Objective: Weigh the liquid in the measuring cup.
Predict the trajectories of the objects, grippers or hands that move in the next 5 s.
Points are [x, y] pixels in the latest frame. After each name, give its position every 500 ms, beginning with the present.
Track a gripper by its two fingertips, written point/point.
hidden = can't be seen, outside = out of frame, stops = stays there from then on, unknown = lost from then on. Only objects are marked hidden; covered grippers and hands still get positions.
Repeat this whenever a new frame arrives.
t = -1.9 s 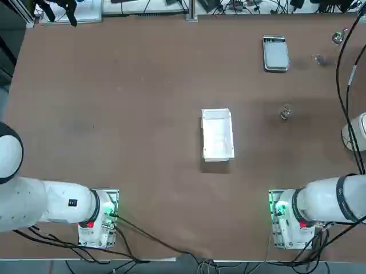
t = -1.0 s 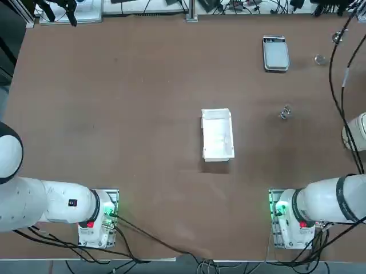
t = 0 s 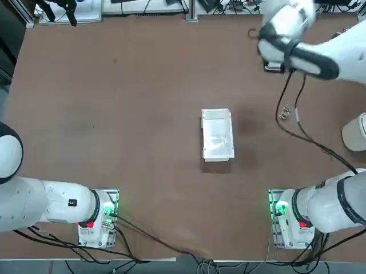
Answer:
small clear measuring cup: [285, 112] [285, 112] [285, 112] [285, 112] [285, 112] [285, 112] [285, 112] [285, 112] [286, 110] [287, 105] [289, 89]
right gripper: [268, 64]/[284, 70] [270, 77]/[278, 87] [272, 90]/[273, 104] [275, 96]/[275, 112] [280, 100]/[279, 116] [283, 101]/[283, 118] [287, 102]/[285, 119] [288, 105]/[287, 120] [287, 106]/[288, 117] [288, 102]/[289, 112] [290, 86]/[290, 95]

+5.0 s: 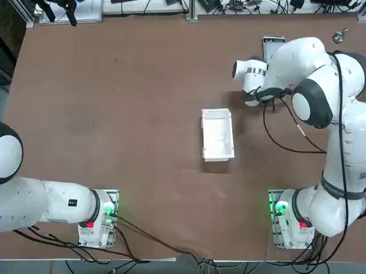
small clear measuring cup: [289, 89] hidden hidden hidden hidden hidden hidden hidden hidden hidden [277, 50]
right gripper: [290, 86]/[290, 95] [290, 65]/[292, 74] [292, 56]/[293, 65] [291, 50]/[293, 58] [281, 47]/[284, 56] [278, 45]/[281, 56] [276, 44]/[280, 57] [275, 43]/[279, 57] [274, 35]/[283, 46] [274, 22]/[290, 28] [280, 14]/[300, 15]

